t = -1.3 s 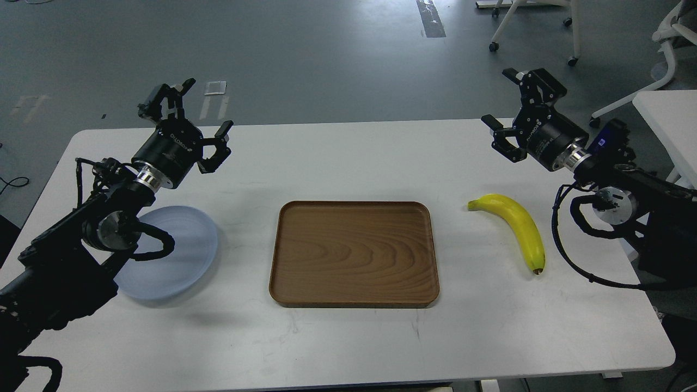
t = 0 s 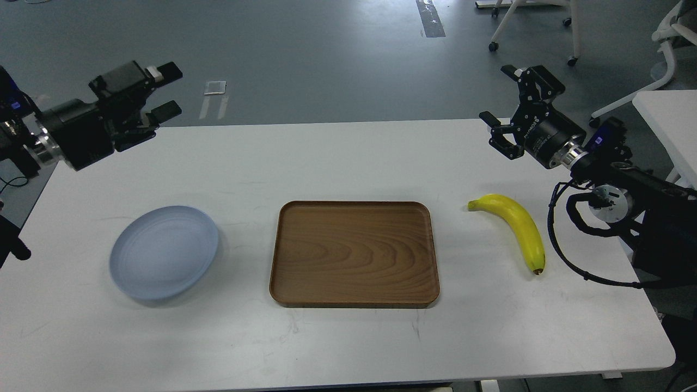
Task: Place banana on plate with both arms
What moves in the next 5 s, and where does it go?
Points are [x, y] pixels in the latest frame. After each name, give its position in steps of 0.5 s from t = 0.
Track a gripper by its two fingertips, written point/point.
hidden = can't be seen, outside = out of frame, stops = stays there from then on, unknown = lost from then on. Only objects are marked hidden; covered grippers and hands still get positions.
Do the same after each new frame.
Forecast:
light blue plate: [164, 253] [164, 253] [164, 253] [166, 253] [185, 226] [248, 194] [310, 198] [355, 222] [362, 246] stops
robot's left gripper: [182, 77]/[178, 107] [149, 217]/[112, 207] [134, 250]/[101, 246] [125, 249]/[125, 249] [133, 229]/[133, 229] [200, 155]/[200, 155] [287, 165]/[287, 165] [323, 188]/[323, 188] [333, 214]/[333, 214] [341, 217]/[310, 209] [323, 101]/[307, 128]
robot's right gripper: [508, 66]/[486, 109] [508, 66]/[485, 109] [508, 68]/[485, 111] [507, 68]/[485, 111] [507, 68]/[485, 111] [517, 65]/[494, 108] [517, 64]/[495, 107] [515, 60]/[493, 103] [517, 41]/[494, 86] [517, 45]/[495, 90] [495, 49]/[498, 90]

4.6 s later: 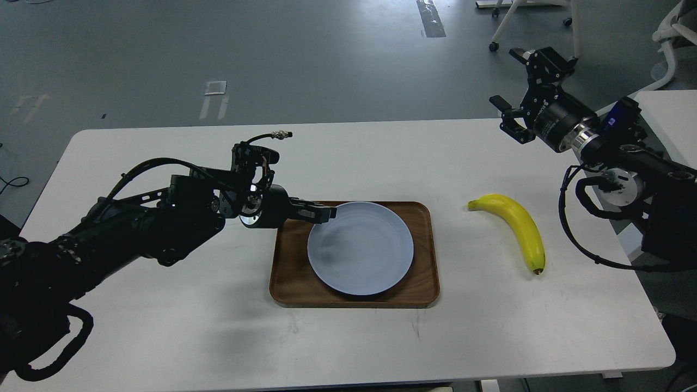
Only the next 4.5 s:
yellow banana: [517, 226] [517, 226] [517, 226] [517, 226] [505, 218] [473, 197] [398, 211] [373, 233] [366, 242] [364, 244]
robot's left gripper: [343, 212]/[313, 204] [278, 36]/[282, 80] [197, 20]/[218, 69] [199, 28]/[219, 76] [197, 29]/[218, 77] [197, 28]/[218, 76] [195, 25]/[216, 73] [184, 22]/[205, 70] [178, 22]/[199, 70] [179, 21]/[205, 70]
robot's right gripper: [517, 50]/[497, 94] [475, 73]/[492, 103] [477, 191]/[513, 182] [506, 202]/[542, 186] [500, 219]/[522, 209] [498, 211]/[503, 209] [388, 200]/[393, 198] [359, 228]/[366, 226] [355, 229]/[389, 220] [399, 105]/[415, 137]

